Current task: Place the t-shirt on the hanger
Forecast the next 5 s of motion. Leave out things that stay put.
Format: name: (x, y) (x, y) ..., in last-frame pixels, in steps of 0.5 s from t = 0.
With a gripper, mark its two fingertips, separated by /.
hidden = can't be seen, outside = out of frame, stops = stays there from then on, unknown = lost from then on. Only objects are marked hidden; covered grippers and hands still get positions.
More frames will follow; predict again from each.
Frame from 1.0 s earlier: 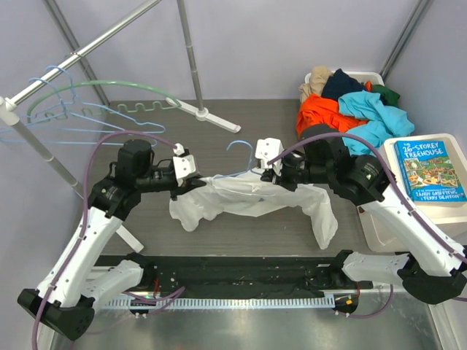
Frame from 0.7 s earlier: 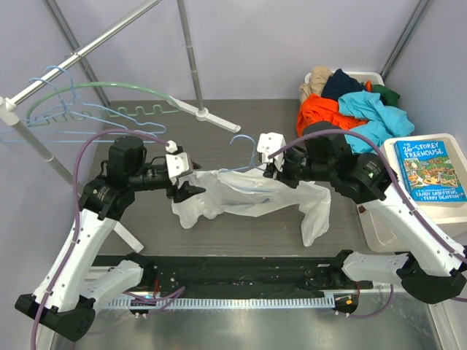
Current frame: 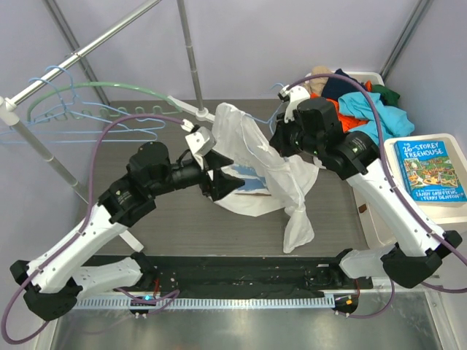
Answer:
white t-shirt: (264, 172) (263, 171) (261, 169) (267, 168) (260, 161) (257, 168) (259, 172) (266, 173) (266, 171) (256, 157) (217, 117)
light blue wire hanger: (266, 136) (261, 131) (256, 128) (253, 114) (261, 98) (263, 111) (263, 122) (254, 131) (248, 135) (235, 114) (201, 62)
robot's left gripper: (233, 162)/(244, 179) (260, 179)/(272, 183) (264, 176)/(270, 177) (253, 160)/(253, 160) (238, 125)/(238, 125) (236, 138)/(236, 138) (238, 149)/(239, 149) (234, 156)/(240, 159) (257, 159)/(260, 160) (252, 141)/(252, 141) (229, 79)/(229, 79)
robot's right gripper: (272, 142)/(272, 142) (263, 138)/(264, 138) (253, 135)/(253, 135) (236, 125)/(260, 125) (260, 112)/(291, 109) (255, 111)/(278, 113) (246, 117)/(250, 119) (243, 128)/(243, 128) (235, 132)/(235, 132) (224, 122)/(235, 124) (258, 101)/(276, 103)

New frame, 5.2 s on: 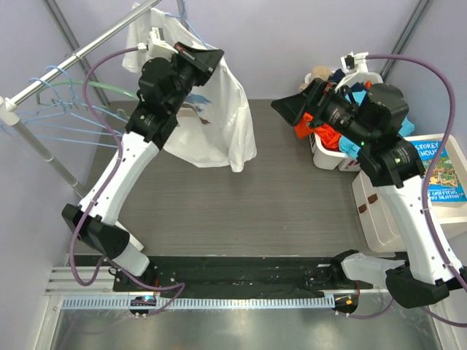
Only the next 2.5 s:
light blue wire hanger: (186, 38) (181, 42) (177, 43) (178, 48) stops
robot's left gripper: (220, 51)/(220, 50) (211, 40)/(211, 40) (202, 44)/(206, 34) (189, 70)/(207, 53) (207, 102)/(237, 115) (145, 158)/(172, 182)
robot's right gripper: (274, 102)/(295, 100) (282, 111)/(306, 109) (281, 118)/(305, 116) (287, 122)/(311, 119) (304, 140)/(333, 131) (339, 190)/(373, 178)

